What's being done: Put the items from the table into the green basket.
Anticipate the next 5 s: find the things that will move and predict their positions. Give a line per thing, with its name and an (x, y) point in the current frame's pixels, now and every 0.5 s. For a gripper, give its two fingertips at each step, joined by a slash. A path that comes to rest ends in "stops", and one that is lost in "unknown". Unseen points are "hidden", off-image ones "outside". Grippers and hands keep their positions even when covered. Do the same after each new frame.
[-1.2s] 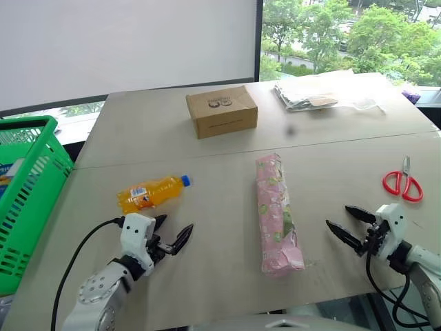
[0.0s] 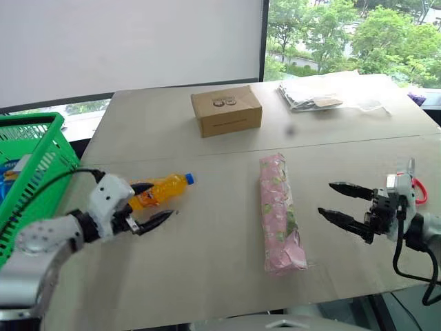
orange soda bottle: (156, 191) (156, 193) (158, 192) (78, 124) (30, 152) (2, 197) hidden hidden hidden hidden hidden
long pink package: (280, 214) (280, 214) (279, 214) (275, 213) (284, 217) (291, 219) (279, 215) (273, 213) (270, 201) (238, 165) (213, 126)
left gripper: (154, 185)/(174, 211) (153, 178)/(159, 209) (153, 184)/(160, 208) (79, 128)/(91, 143) outside outside (121, 136)/(143, 158) (168, 177)/(176, 204) (173, 166)/(183, 192) (186, 137)/(200, 151) (202, 132)/(216, 141)
right gripper: (329, 184)/(318, 209) (295, 174)/(285, 203) (284, 174)/(274, 206) (268, 161)/(259, 196) (255, 150)/(247, 187) (252, 147)/(245, 182) (278, 167)/(265, 191) (264, 182)/(257, 201) (265, 178)/(260, 189) (244, 151)/(234, 159) (227, 119)/(213, 126)

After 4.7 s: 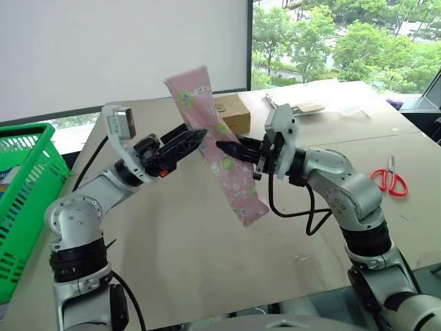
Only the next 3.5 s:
long pink package: (217, 146) (210, 113) (203, 102) (193, 97) (83, 60) hidden (2, 124) hidden
left gripper: (193, 123)/(207, 130) (209, 138)/(221, 149) (216, 147)/(225, 154) (206, 143)/(213, 146) (87, 106)/(95, 108) outside outside (80, 130)/(115, 141)
right gripper: (229, 135)/(216, 143) (226, 108)/(211, 115) (221, 97)/(205, 105) (235, 107)/(219, 127) (249, 127)/(242, 156) (240, 125)/(237, 157) (241, 124)/(236, 156) (257, 134)/(248, 159)

